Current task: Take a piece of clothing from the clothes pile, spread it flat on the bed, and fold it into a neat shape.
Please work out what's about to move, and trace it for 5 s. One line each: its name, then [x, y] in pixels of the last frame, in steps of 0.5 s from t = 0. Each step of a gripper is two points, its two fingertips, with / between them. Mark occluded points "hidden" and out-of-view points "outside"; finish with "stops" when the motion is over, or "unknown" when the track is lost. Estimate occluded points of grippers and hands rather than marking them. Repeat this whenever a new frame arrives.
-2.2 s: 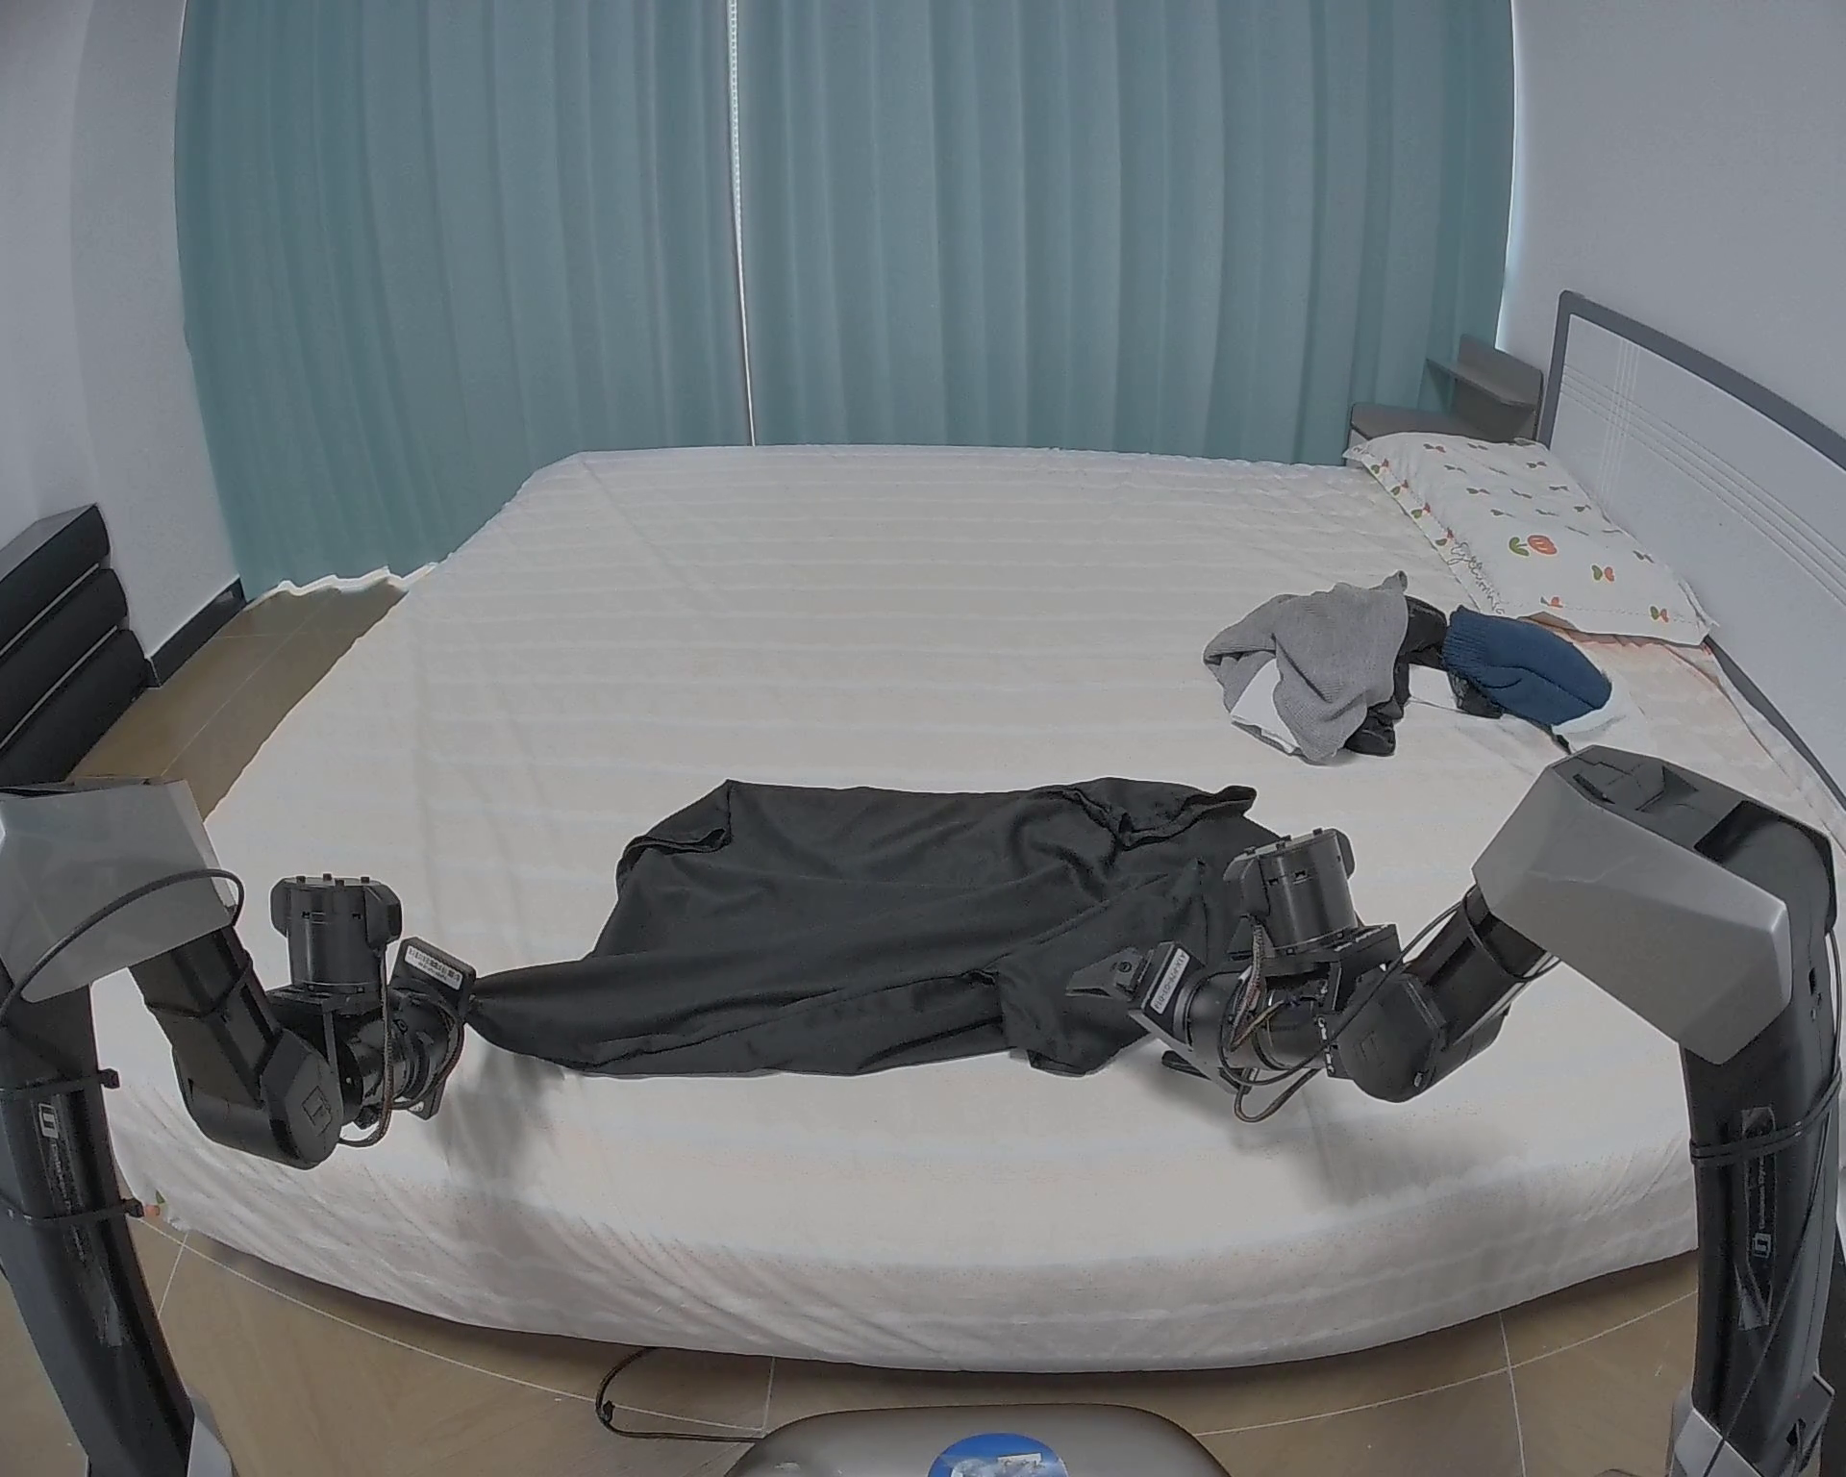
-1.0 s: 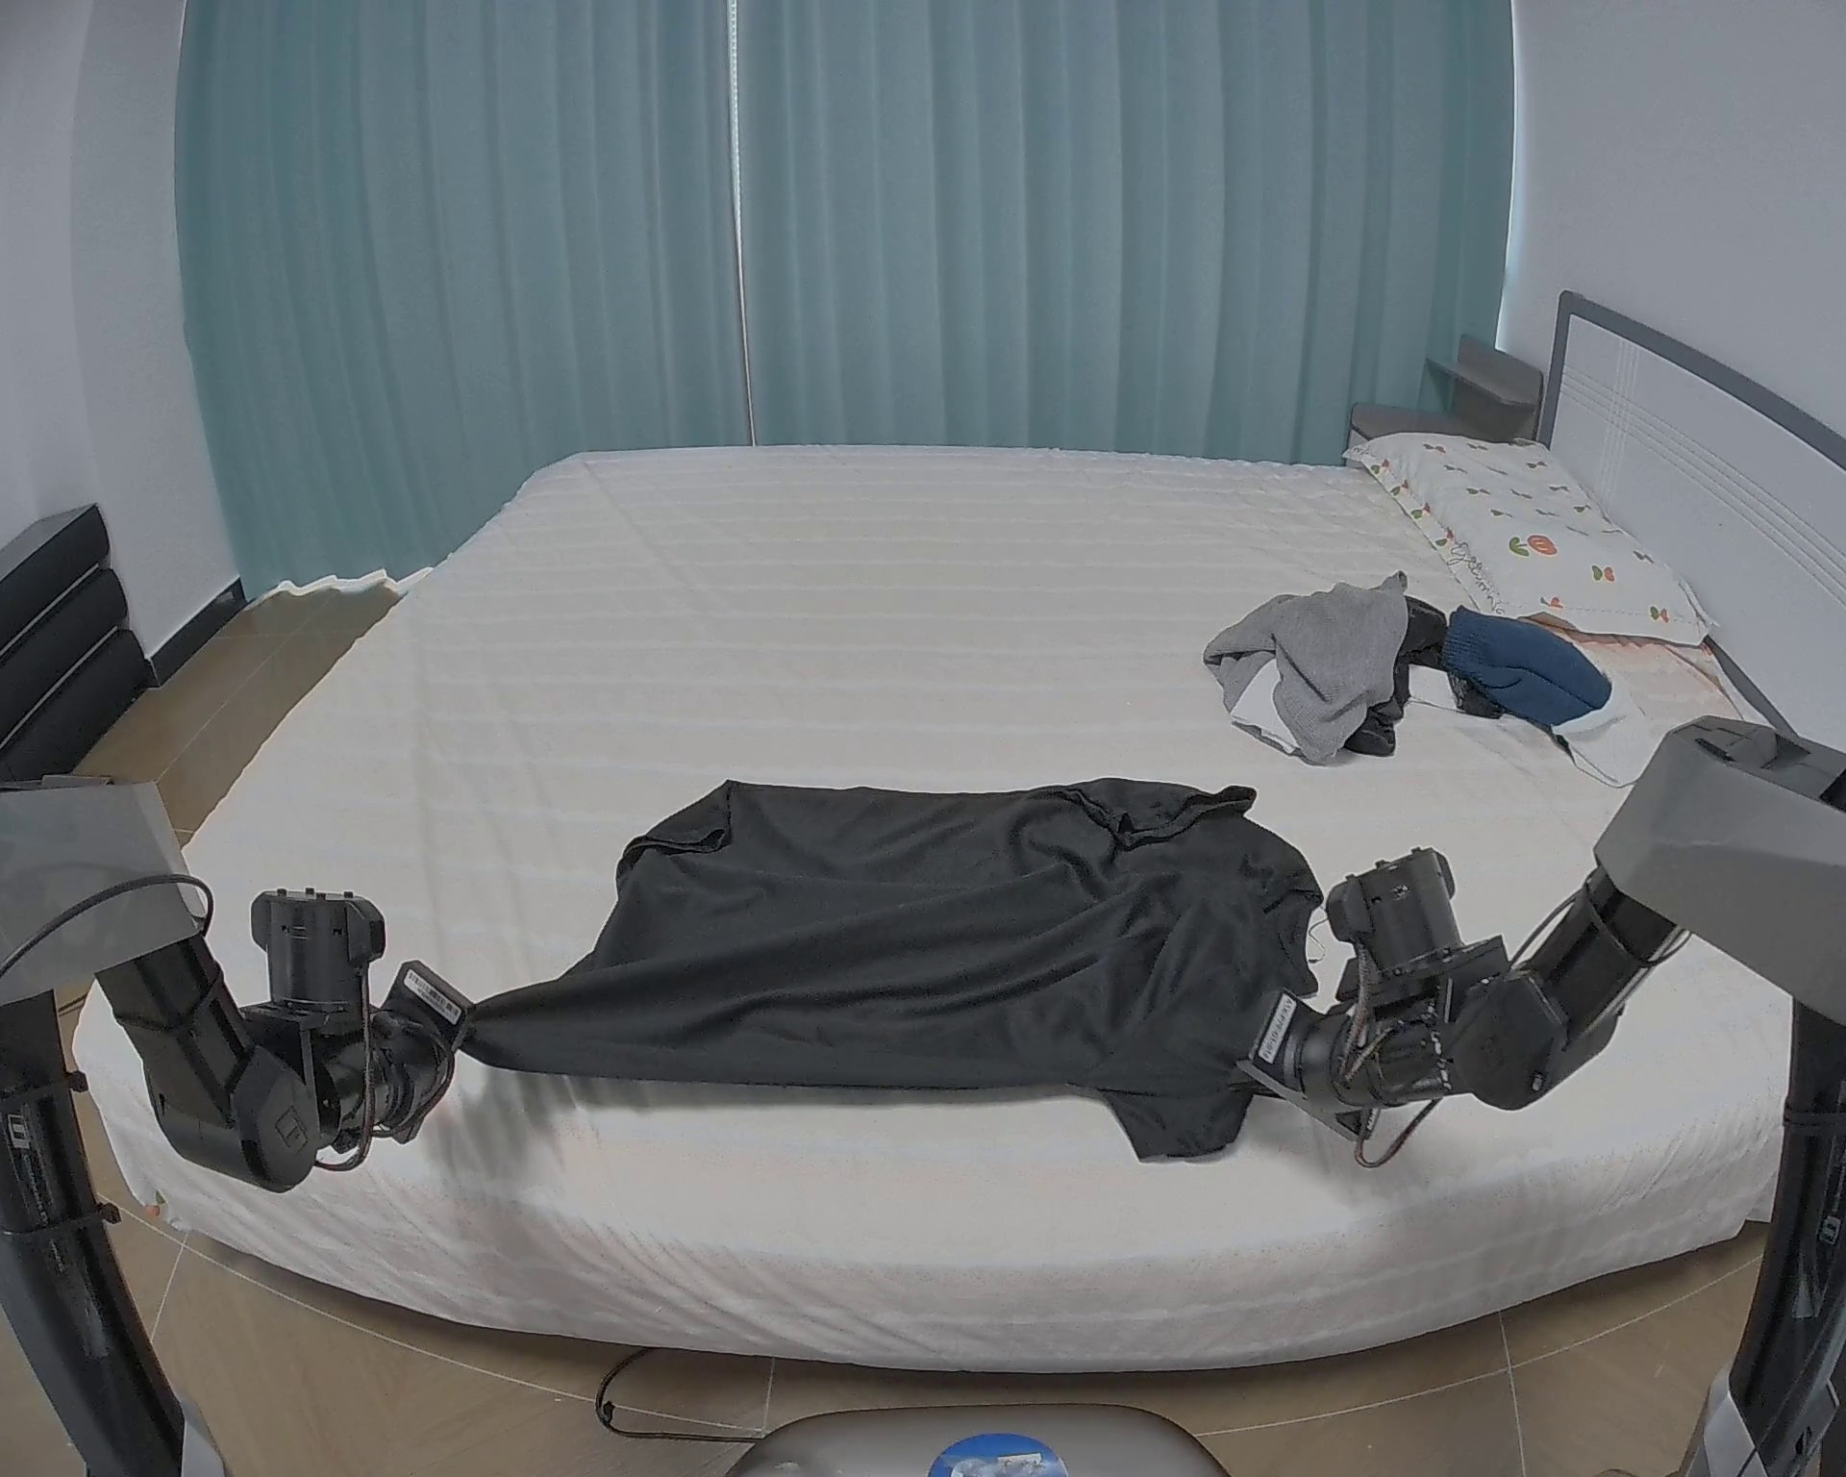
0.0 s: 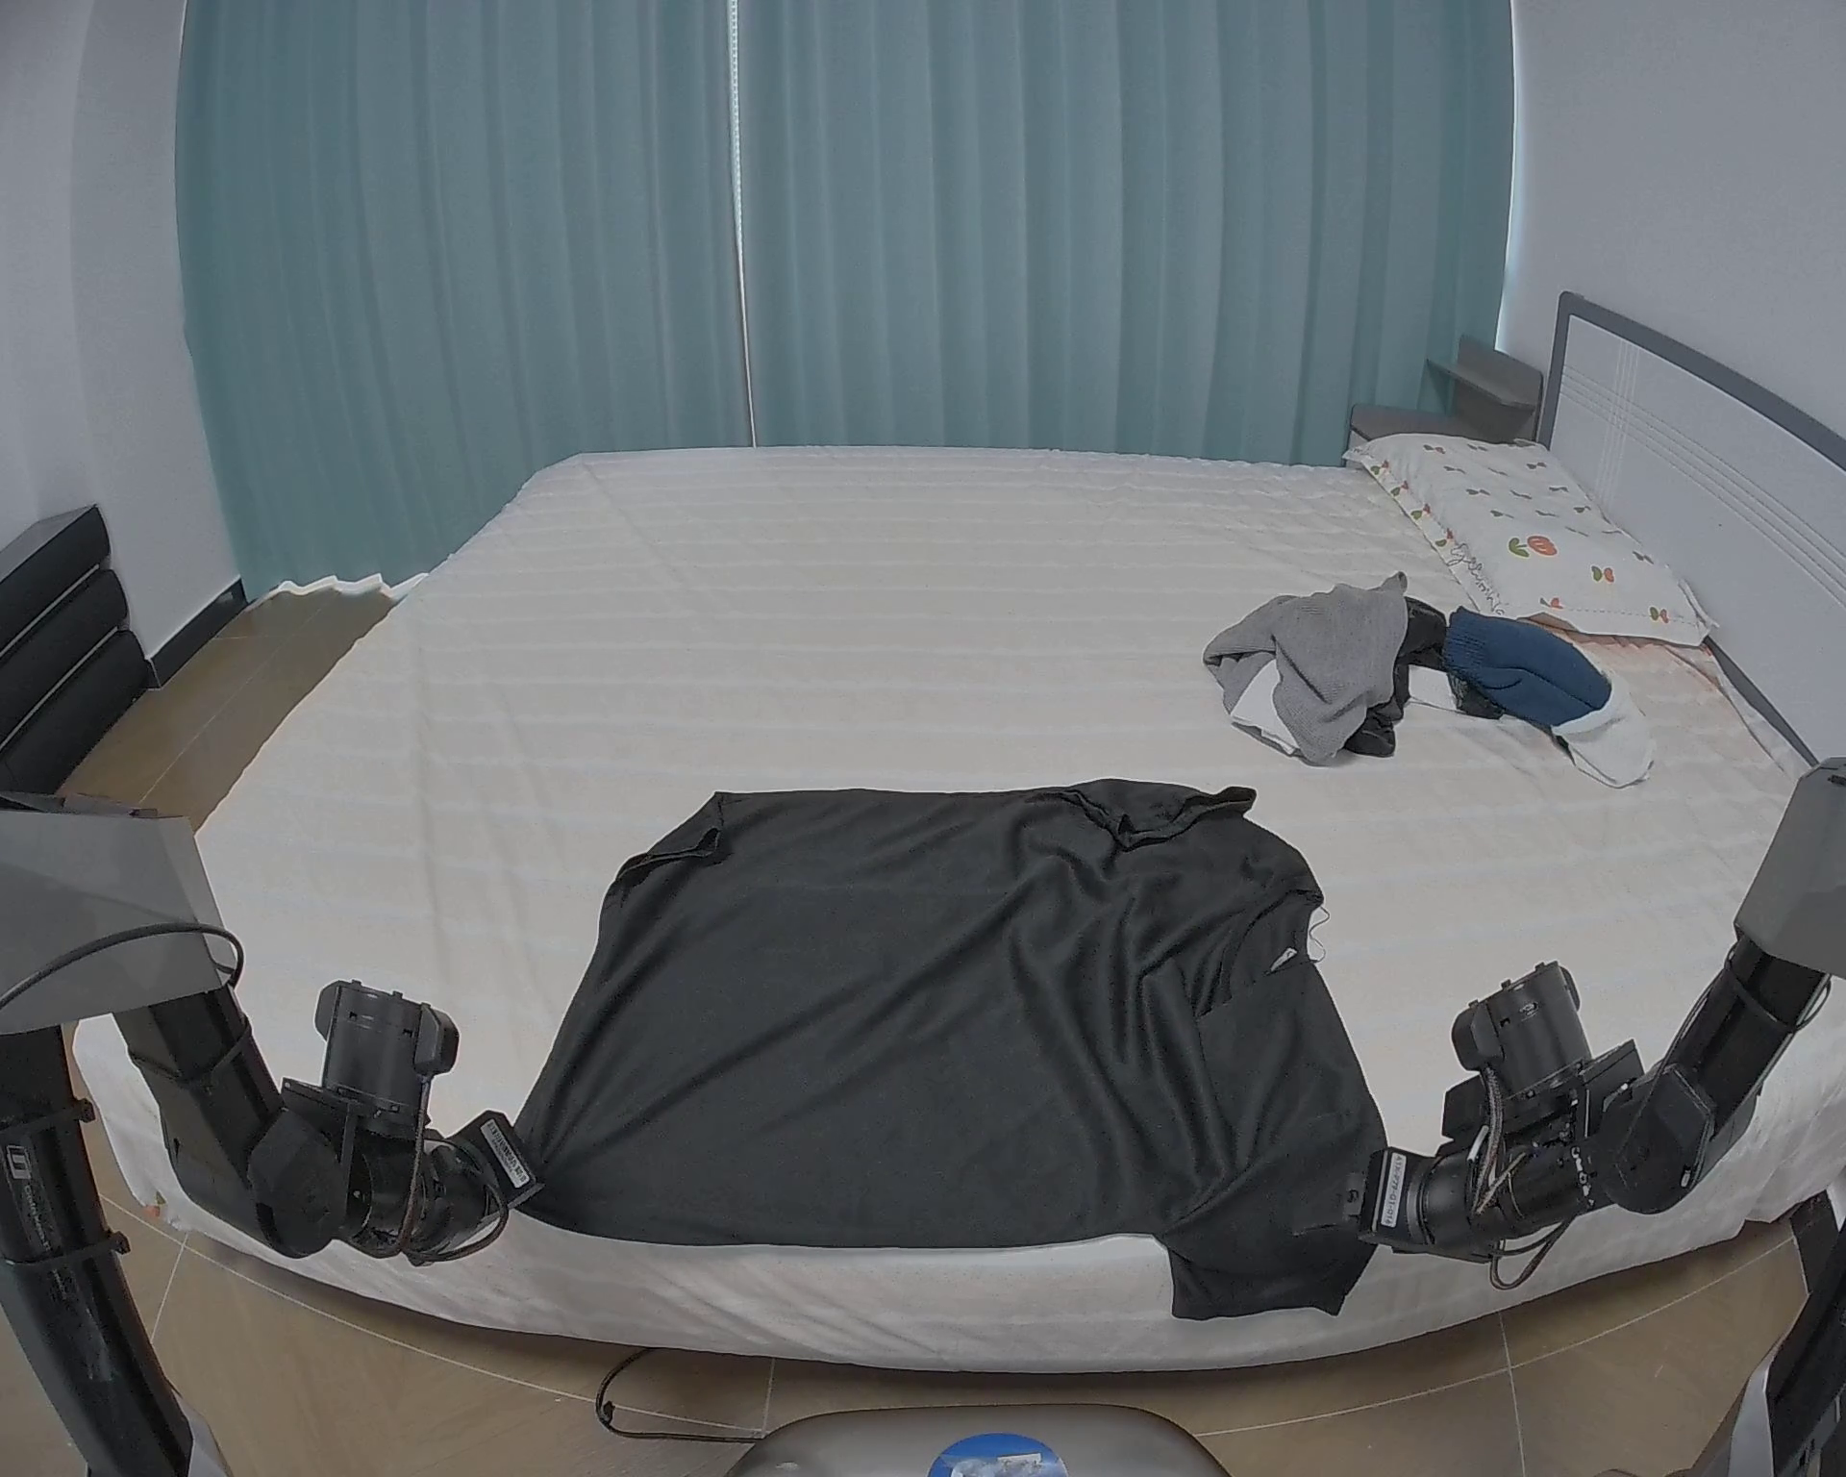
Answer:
black T-shirt: [960, 1033] [973, 1036] [985, 1039] [998, 1041] [1004, 1105] [1007, 1163] stops
robot's left gripper: [512, 1197]/[527, 1186] [469, 1187]/[565, 1114] [454, 1156]/[541, 1071] [461, 1147]/[543, 1056] [467, 1143]/[549, 1053] [486, 1114]/[569, 1022] [581, 1019]/[667, 926] [665, 996]/[755, 911] [671, 954]/[715, 910] [652, 914]/[656, 909] [604, 898]/[608, 893]
robot's right gripper: [1294, 1199]/[1398, 1226] [1264, 1061]/[1357, 1128] [1287, 1058]/[1374, 1130] [1287, 1063]/[1374, 1134] [1284, 1061]/[1371, 1132] [1285, 1049]/[1369, 1126] [1279, 1054]/[1363, 1129] [1272, 1067]/[1356, 1141] [1264, 1065]/[1349, 1138] [1263, 1059]/[1349, 1132] [1259, 990]/[1337, 1065]

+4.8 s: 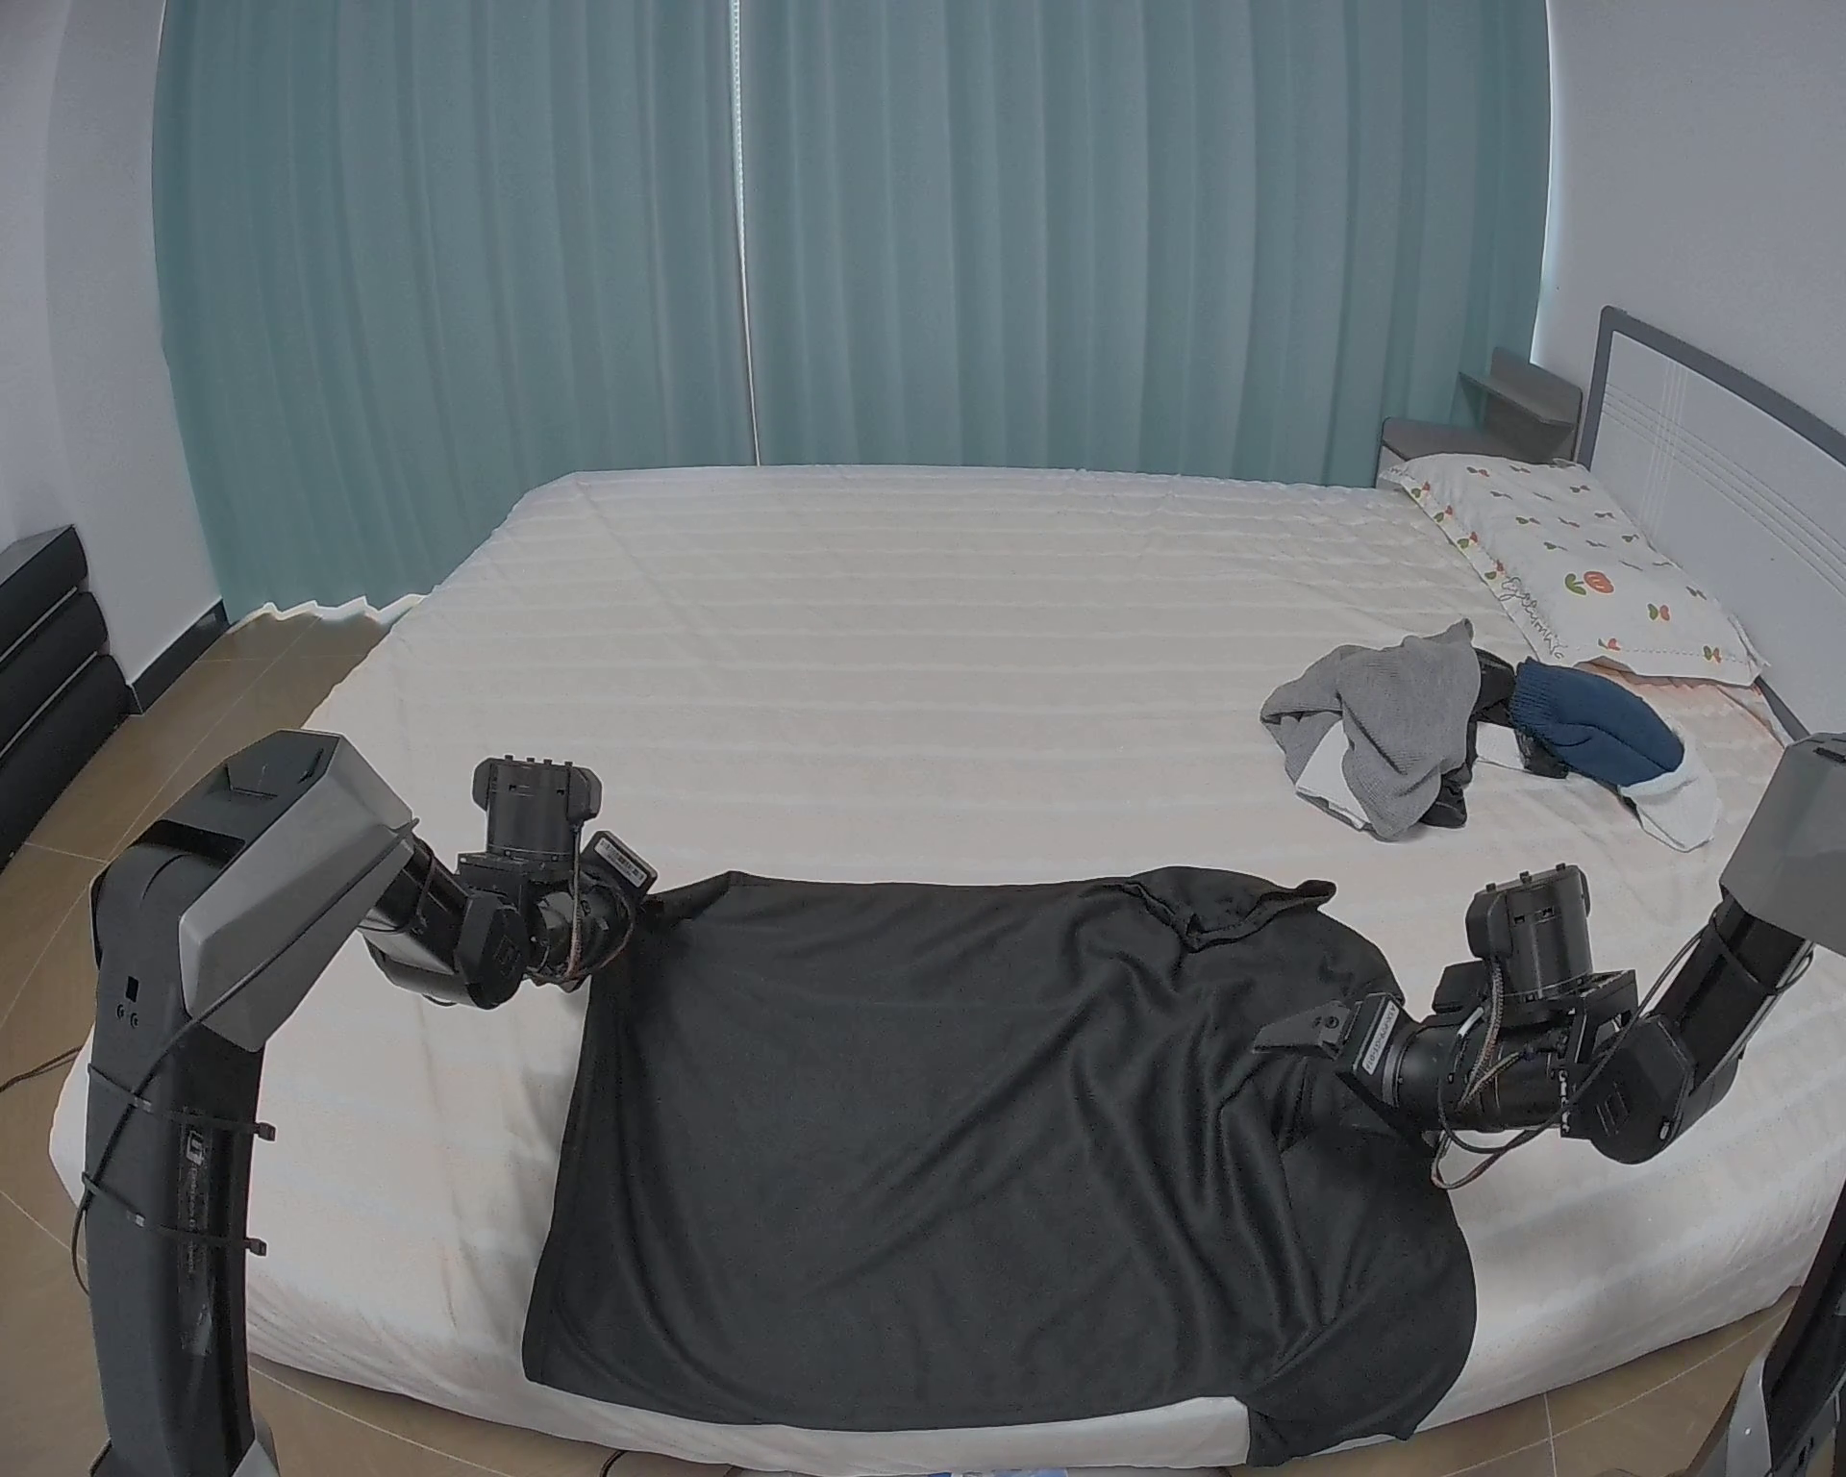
robot's left gripper: [619, 903]/[623, 897] [588, 886]/[591, 881] [584, 887]/[587, 881] [584, 897]/[588, 892] stops
robot's right gripper: [1263, 1018]/[1344, 1094] [1268, 918]/[1341, 998] [1197, 857]/[1273, 936] [1126, 874]/[1209, 945] [1120, 780]/[1195, 855] [1181, 694]/[1253, 755] [1275, 746]/[1345, 808] [1311, 858]/[1380, 908] [1309, 880]/[1377, 929] [1244, 837]/[1314, 883] [1231, 841]/[1290, 885]

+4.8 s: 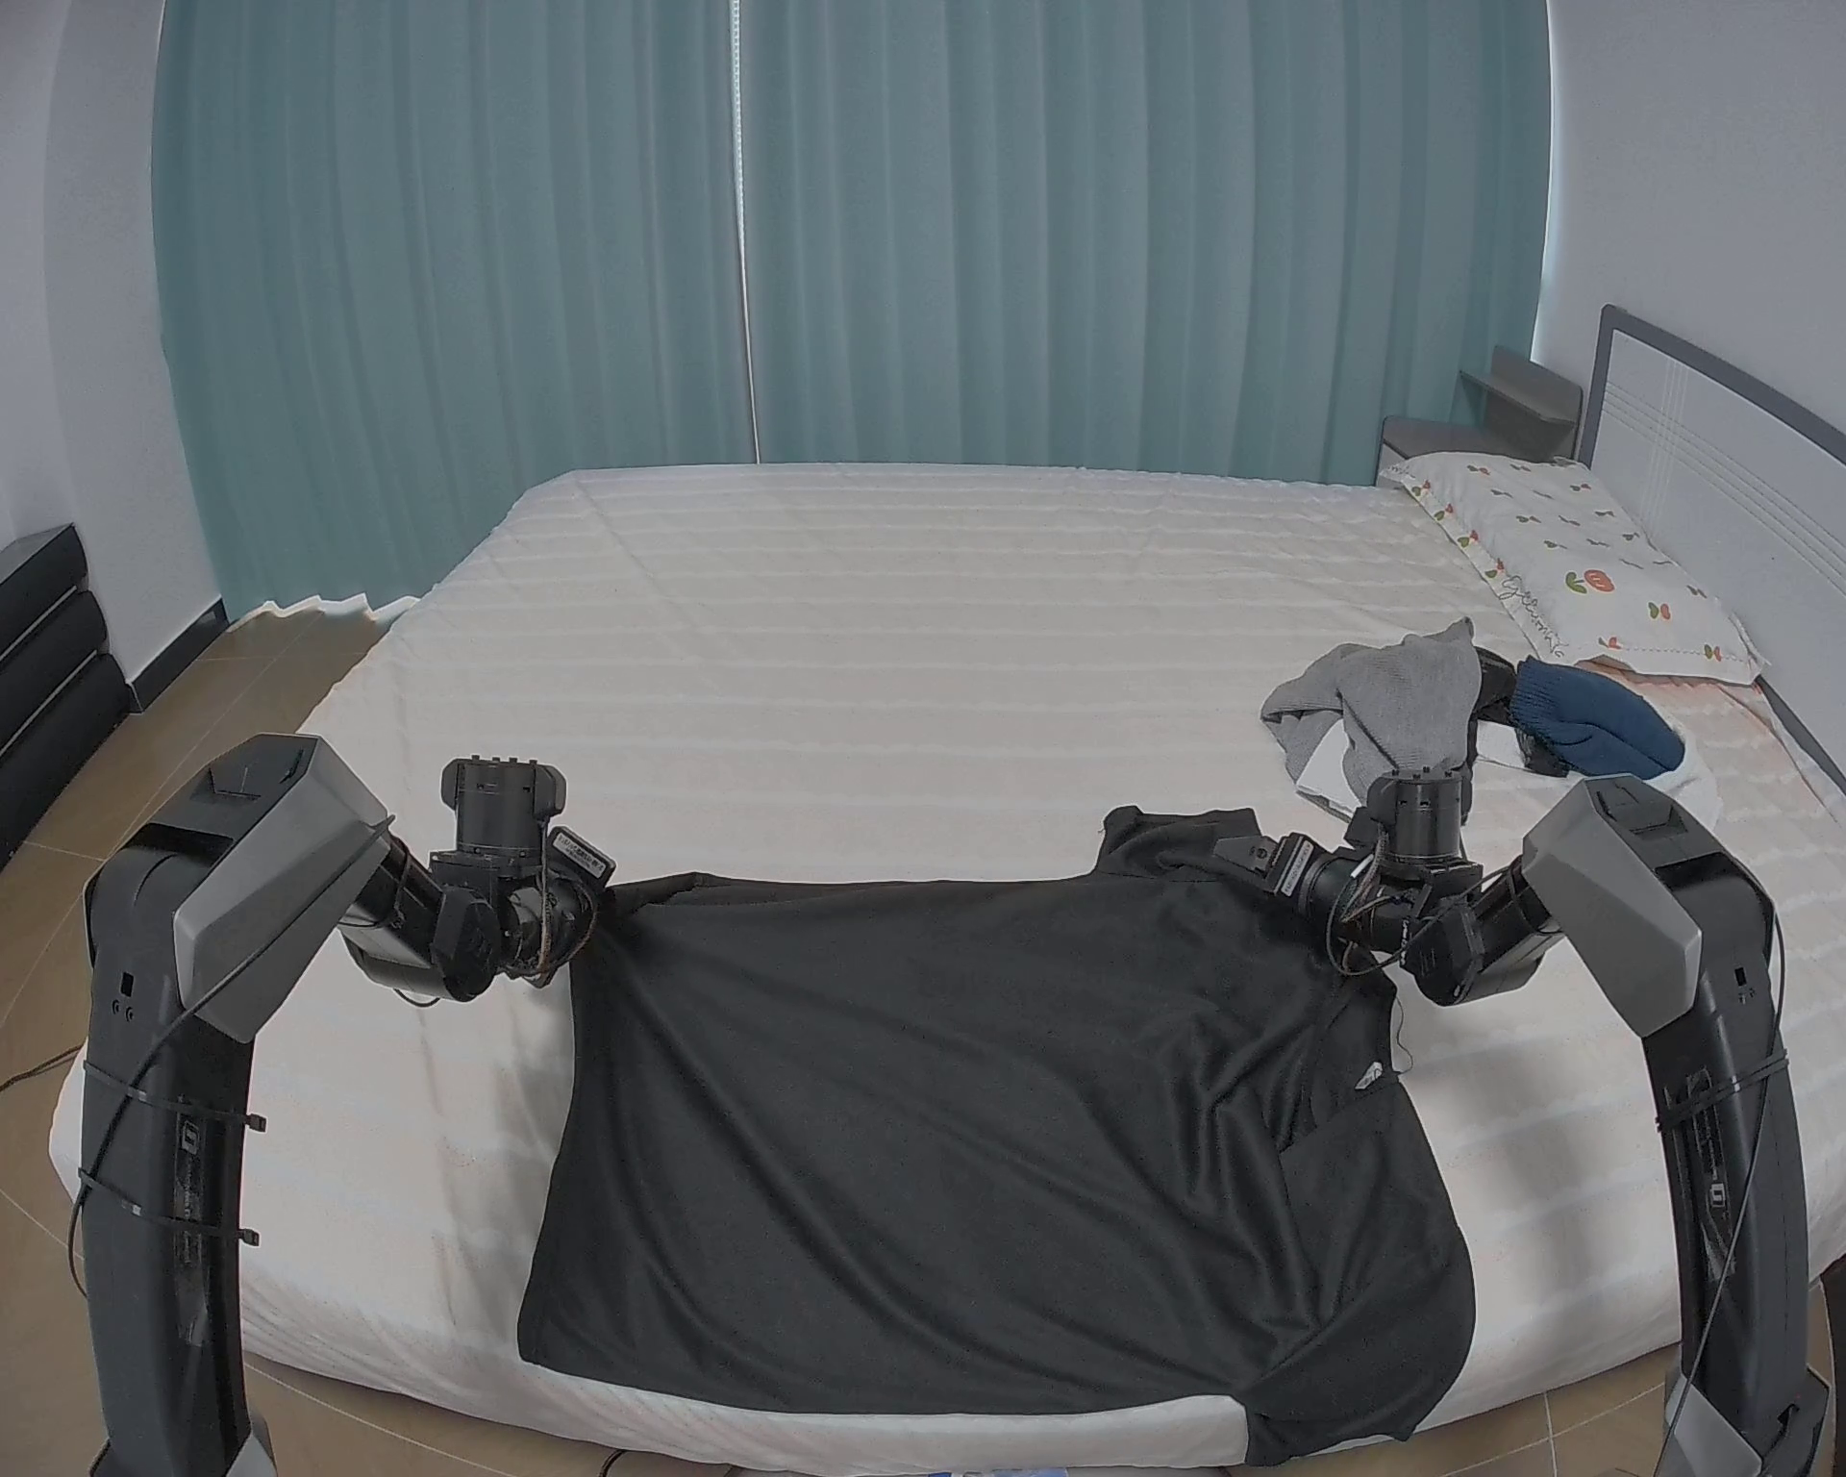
black T-shirt: [1001, 1137] [1001, 1137] [1000, 1120] [999, 1100] [998, 1093] [998, 1108] [998, 1108] [995, 1096] [995, 1048] [971, 1033] [940, 1027]
robot's left gripper: [581, 901]/[584, 896] [581, 903]/[584, 898] [577, 884]/[580, 878] [573, 845]/[575, 839] [579, 863]/[588, 844] [559, 913]/[609, 815] [543, 938]/[594, 833] [540, 1000]/[597, 887] [550, 1099]/[613, 985] stops
robot's right gripper: [1227, 834]/[1297, 884] [1263, 858]/[1267, 861] [1286, 783]/[1290, 786] [1325, 685]/[1328, 689] [1304, 745]/[1308, 748] [1283, 764]/[1351, 823] [1331, 825]/[1398, 891] [1379, 900]/[1447, 976] [1381, 980]/[1450, 1052] [1374, 1021]/[1443, 1091] [1355, 1041]/[1427, 1108]

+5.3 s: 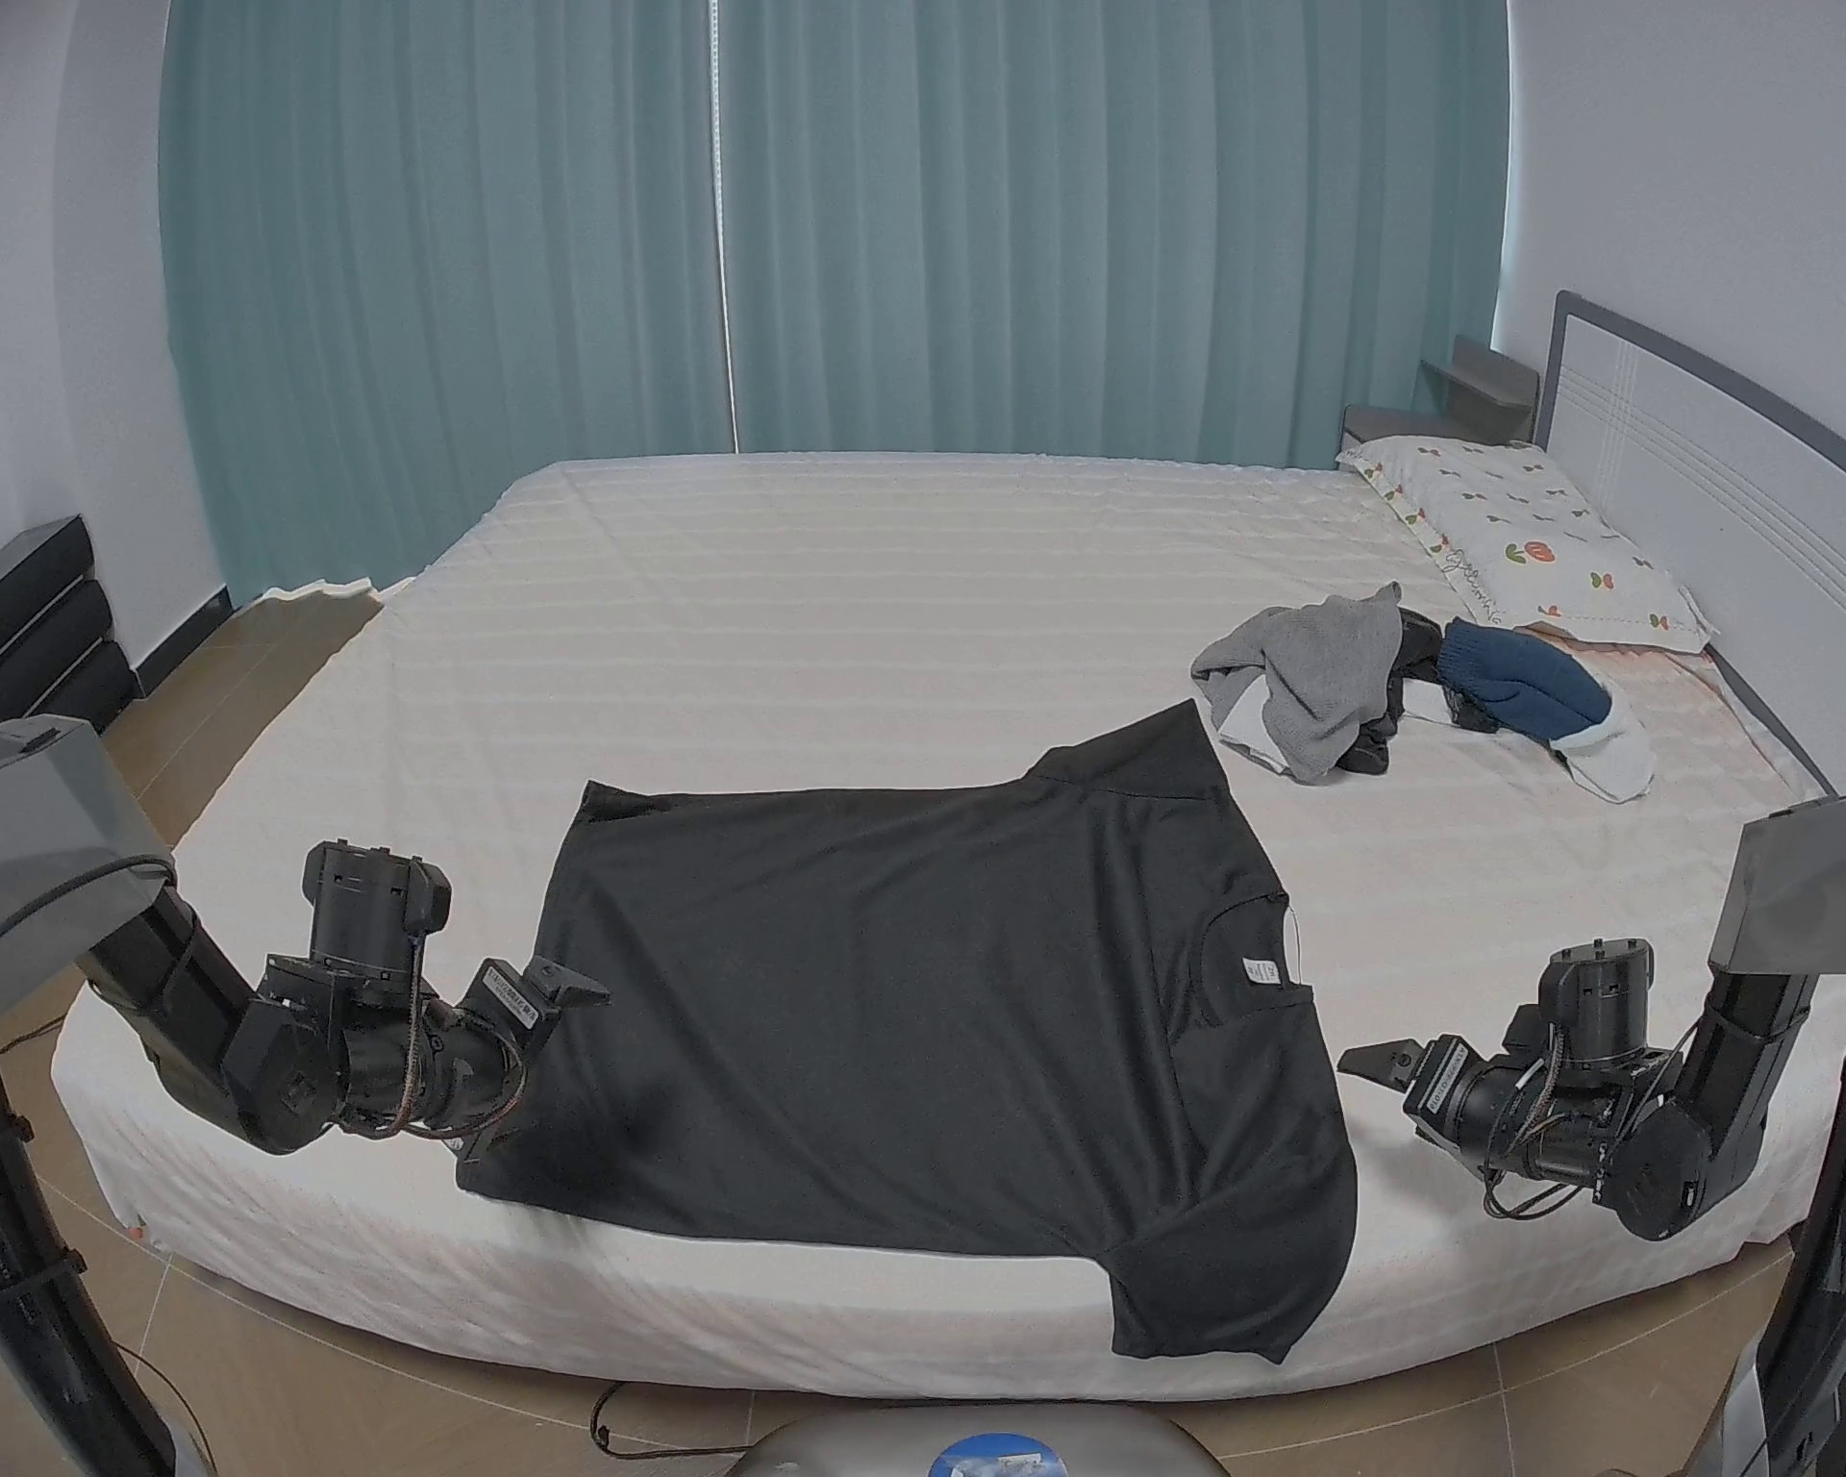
robot's left gripper: [531, 1119]/[600, 1005] [461, 1181]/[546, 1094] [466, 1170]/[547, 1087] [492, 1148]/[497, 1142] [468, 1162]/[473, 1158] [467, 1163]/[473, 1158] [467, 1163]/[473, 1159] [467, 1176]/[473, 1172] [466, 1200]/[473, 1196] [422, 1206]/[523, 1145] [416, 1175]/[512, 1102]
robot's right gripper: [1349, 1049]/[1423, 1115] [1342, 1056]/[1417, 1121] [1337, 1058]/[1411, 1125] [1319, 1088]/[1397, 1150] [1276, 1123]/[1360, 1169] [1341, 1194]/[1345, 1196] [1357, 1216]/[1362, 1217] [1366, 1283]/[1371, 1283] [1364, 1297]/[1370, 1297] [1318, 1251]/[1418, 1251] [1326, 1206]/[1422, 1217]

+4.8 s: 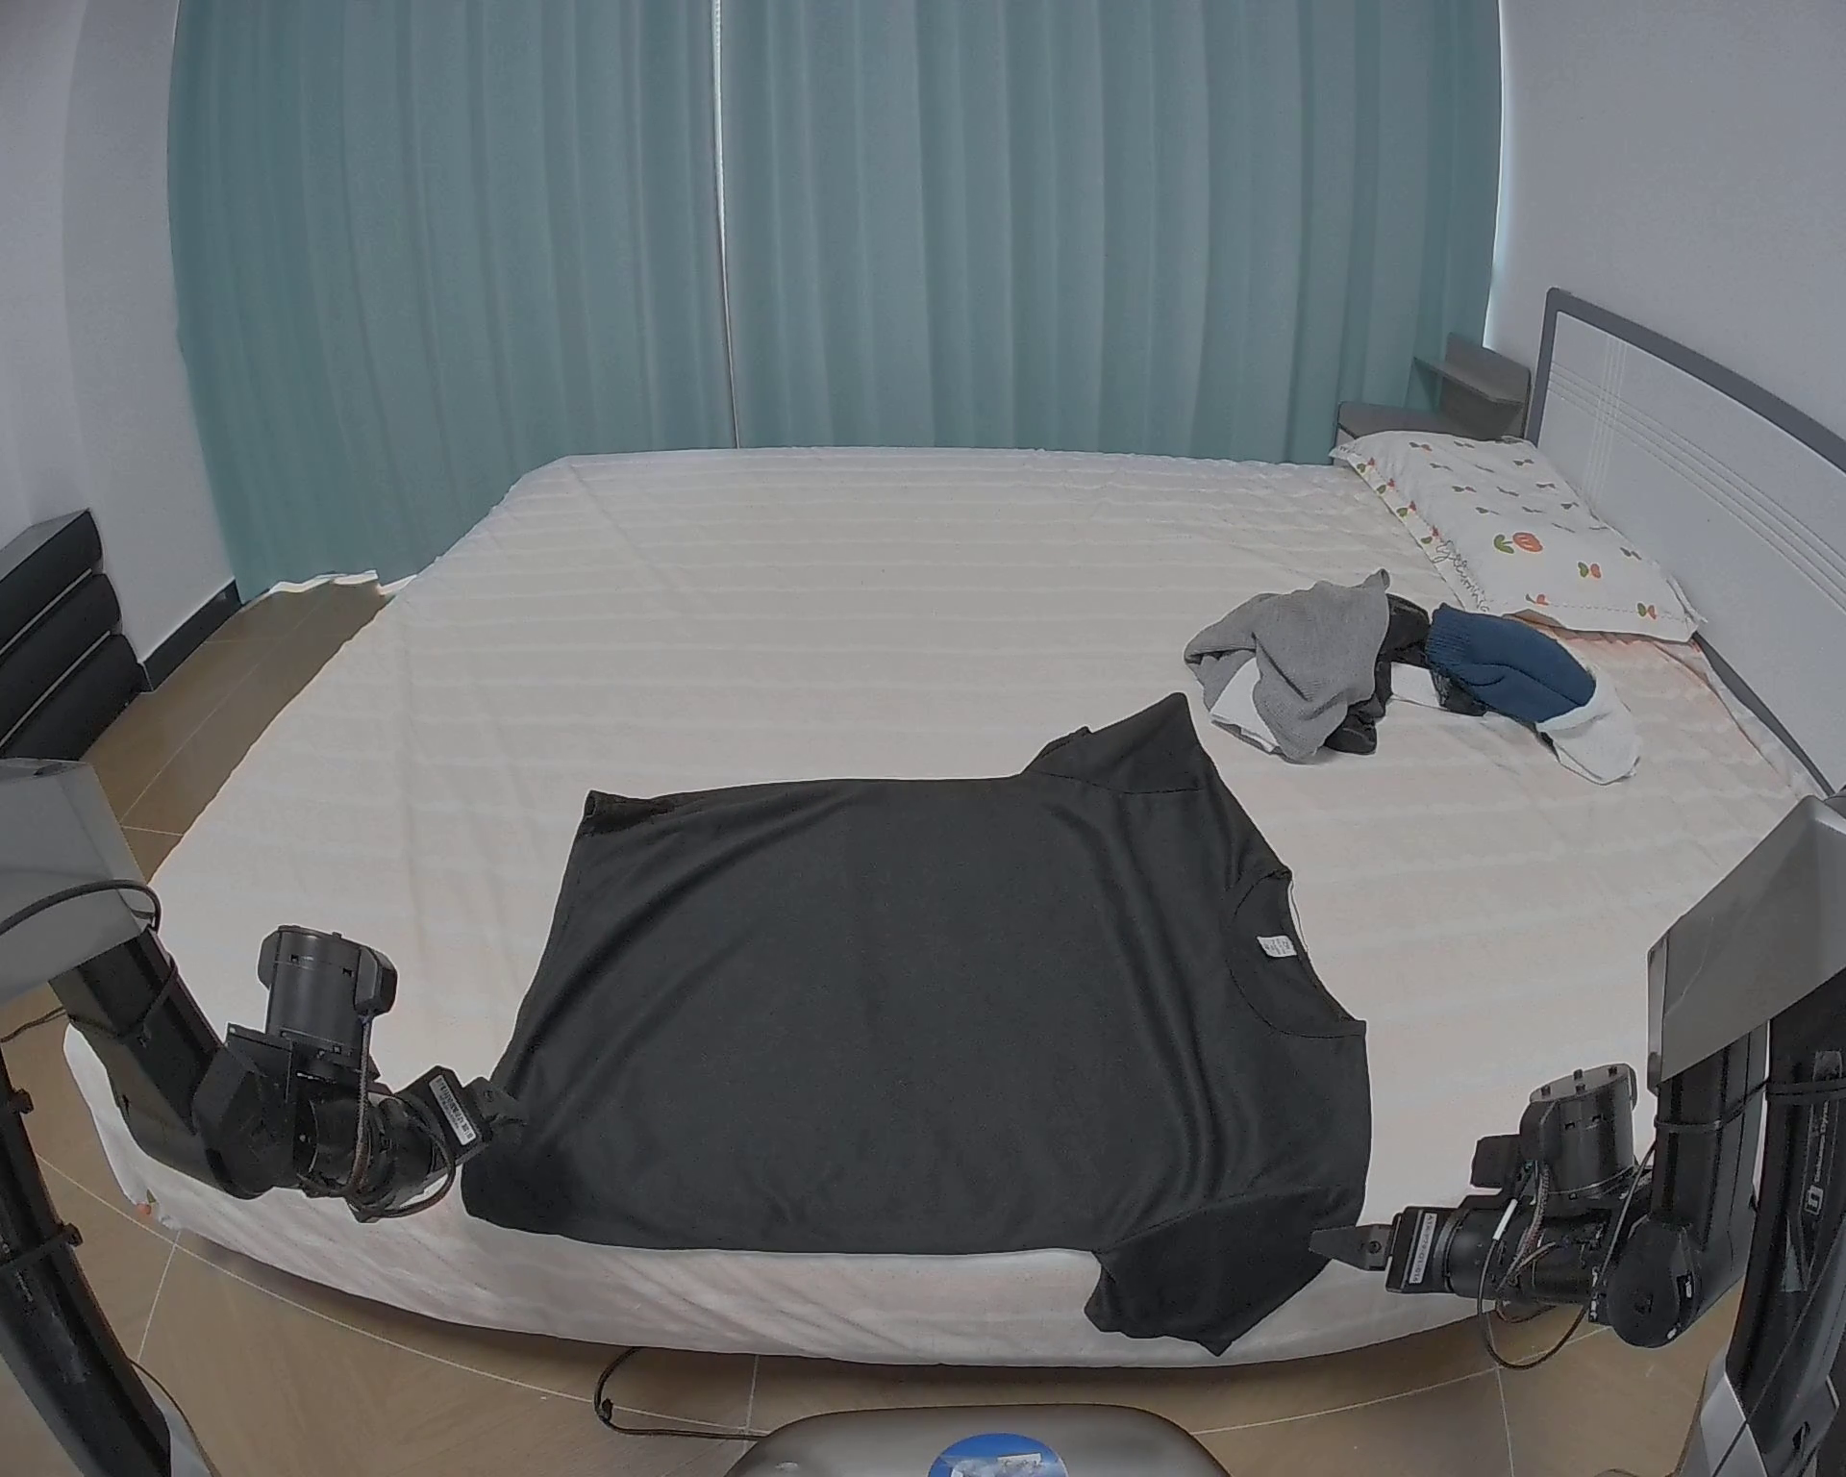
black T-shirt: [940, 1024] [979, 1026] [1012, 1036] [1023, 1083] [1028, 1118] [1030, 1140] stops
robot's left gripper: [418, 1181]/[516, 1113] [417, 1171]/[512, 1099] [424, 1171]/[517, 1096] [440, 1157]/[528, 1073] [460, 1100]/[544, 1008] [516, 963]/[595, 868] [592, 918]/[667, 834] [646, 908]/[651, 903] [625, 886]/[629, 882] [607, 873]/[611, 868] [607, 882]/[611, 877]
robot's right gripper: [1321, 1223]/[1418, 1229] [1328, 1182]/[1422, 1198] [1340, 1138]/[1429, 1163] [1360, 1097]/[1447, 1126] [1361, 1092]/[1447, 1122] [1360, 1094]/[1445, 1124] [1358, 1099]/[1444, 1129] [1357, 1103]/[1443, 1134] [1360, 1091]/[1445, 1123] [1374, 1046]/[1452, 1090] [1374, 988]/[1447, 1042]

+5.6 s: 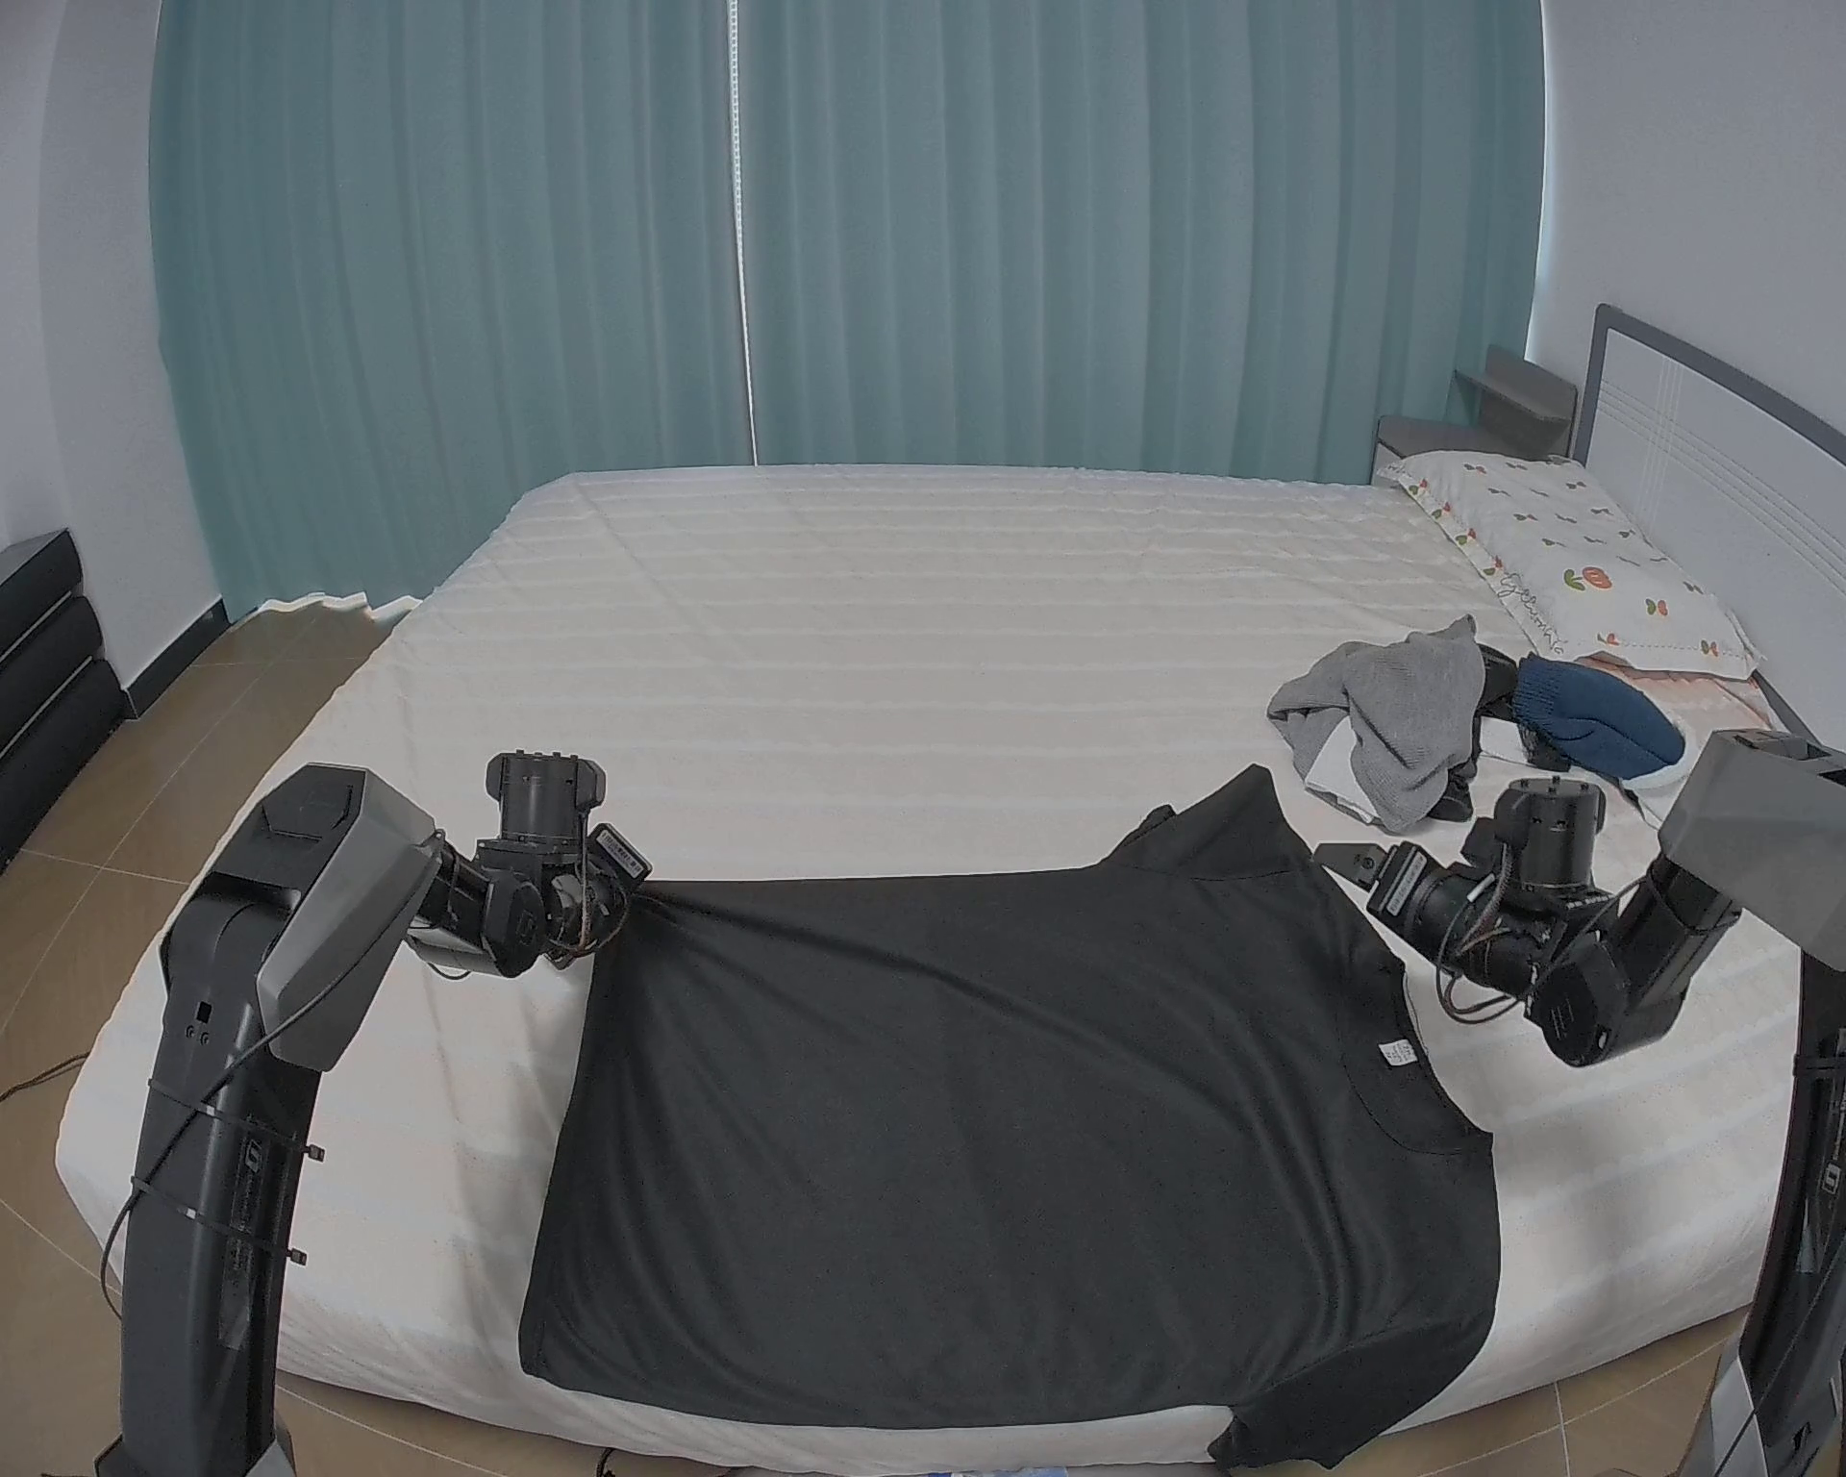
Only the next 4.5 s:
robot's right gripper: [1322, 835]/[1395, 896] [1270, 812]/[1348, 856] [1268, 828]/[1330, 862] [1314, 865]/[1319, 868] [1348, 897]/[1352, 899] [1329, 903]/[1371, 920] [1278, 815]/[1350, 863] [1272, 841]/[1298, 858] [1289, 775]/[1293, 778] [1275, 757]/[1318, 792]

